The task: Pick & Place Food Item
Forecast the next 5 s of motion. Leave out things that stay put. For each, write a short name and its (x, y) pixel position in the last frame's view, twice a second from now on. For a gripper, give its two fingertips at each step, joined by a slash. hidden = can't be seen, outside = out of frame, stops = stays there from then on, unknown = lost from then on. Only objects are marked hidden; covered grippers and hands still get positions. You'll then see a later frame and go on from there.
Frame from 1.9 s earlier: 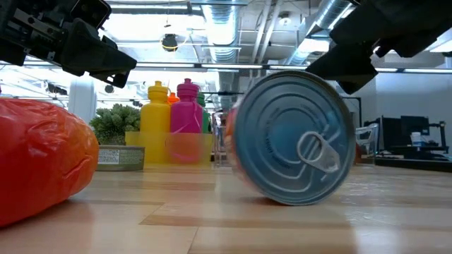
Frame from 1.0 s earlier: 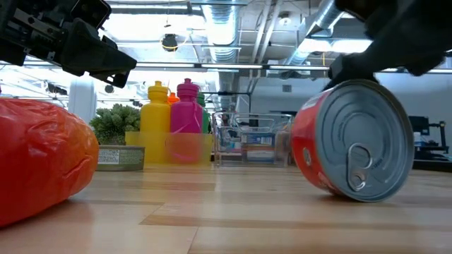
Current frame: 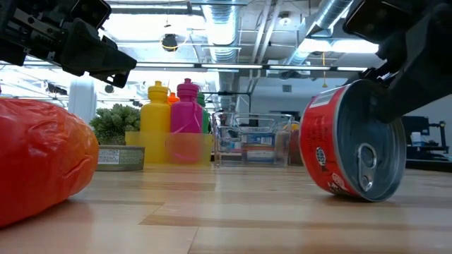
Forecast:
red pull-tab can: (352, 140) (328, 140) (311, 140) (312, 137) (292, 77) (267, 43) (257, 69) (245, 102) (235, 132) (235, 144) (235, 145)
robot's right gripper: (370, 111)/(338, 127) (352, 147)/(324, 153) (303, 174)/(283, 173) (283, 168)/(276, 169) (257, 82)/(253, 92) (240, 21)/(244, 29) (239, 61)/(244, 66) (232, 101)/(237, 104) (217, 124)/(224, 126) (215, 119)/(228, 122) (237, 47)/(242, 50)

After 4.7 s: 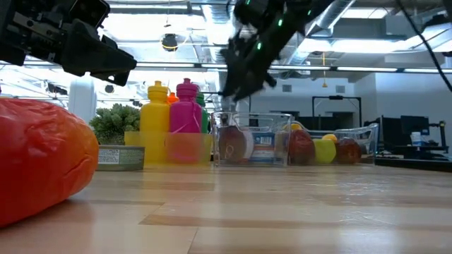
robot's left gripper: (133, 64)/(133, 64) (133, 64)/(133, 64) (137, 52)/(136, 52) (137, 66)/(137, 66) (137, 52)/(137, 52) (40, 75)/(40, 75) (8, 72)/(9, 68) (2, 79)/(14, 60) outside outside outside
robot's right gripper: (222, 96)/(233, 100) (253, 18)/(254, 22) outside (292, 42)/(292, 42) (283, 49)/(284, 49) (284, 52)/(284, 52) stops

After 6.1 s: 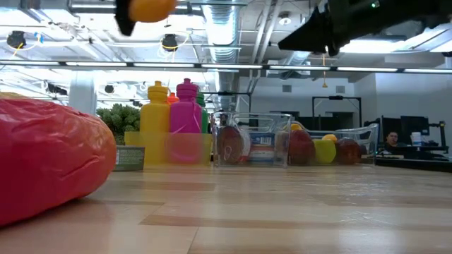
orange toy fruit: (151, 4) (171, 7) (191, 10) (207, 12) (207, 11) (209, 10) (218, 8) (276, 26) (309, 73) (328, 98) (322, 113)
robot's left gripper: (172, 4)/outside outside (218, 5)/outside (217, 5)/outside (218, 4)/outside (217, 4)/outside outside outside stops
robot's right gripper: (277, 41)/(277, 41) (265, 22)/(265, 23) (257, 8)/(258, 27) outside/(213, 19) outside/(191, 18) outside/(191, 17) outside/(199, 14) (261, 32)/(270, 38) (299, 78)/(310, 78) (317, 102)/(331, 99) (317, 108)/(335, 102)

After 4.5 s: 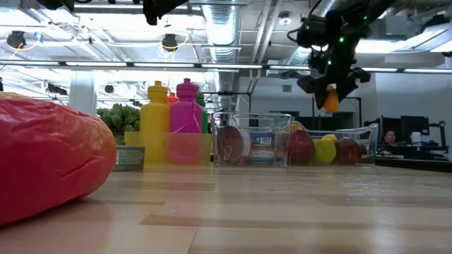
orange toy fruit: (328, 98) (322, 113) (317, 128) (314, 134) stops
yellow toy pear: (8, 131) (8, 131) (8, 131) (8, 131) (8, 131) (8, 131) (8, 131) (8, 131) (6, 130) (1, 130) (62, 25)
robot's left gripper: outside outside outside outside (175, 21)/outside outside (99, 55)/(25, 16) (57, 140)/outside (50, 160)/outside (40, 152)/outside (111, 53)/(66, 5)
robot's right gripper: (317, 102)/(331, 99) (317, 108)/(335, 102) (301, 70)/(318, 70) (278, 29)/(290, 37) (282, 10)/(291, 23) (279, 4)/(289, 20) (278, 2)/(289, 20) (277, 2)/(289, 21) (261, 31)/(274, 43) (262, 13)/(275, 30) outside/(279, 15)

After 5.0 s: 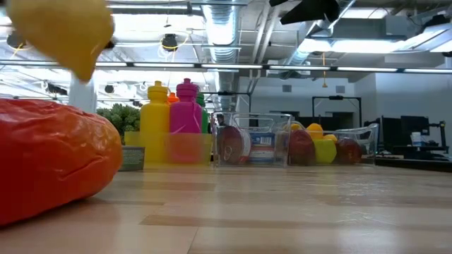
yellow toy pear: (62, 25) (129, 0) hidden hidden hidden hidden hidden hidden hidden hidden hidden
robot's left gripper: (111, 53)/(66, 5) outside outside outside outside outside outside outside outside outside outside
robot's right gripper: outside/(279, 15) outside outside outside outside outside outside outside outside outside outside

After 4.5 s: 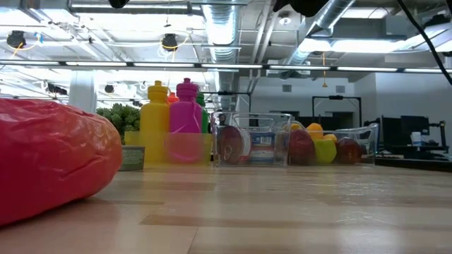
yellow toy pear: hidden hidden hidden hidden hidden (308, 16) (317, 52) (325, 88) (331, 111) (333, 118) (339, 132)
robot's left gripper: outside outside outside outside outside (146, 4)/outside stops
robot's right gripper: outside outside outside outside outside (297, 10)/(316, 9) (306, 60)/(324, 55) (317, 99)/(332, 89) (323, 111)/(336, 98) (323, 116)/(335, 103) (323, 118)/(338, 103)

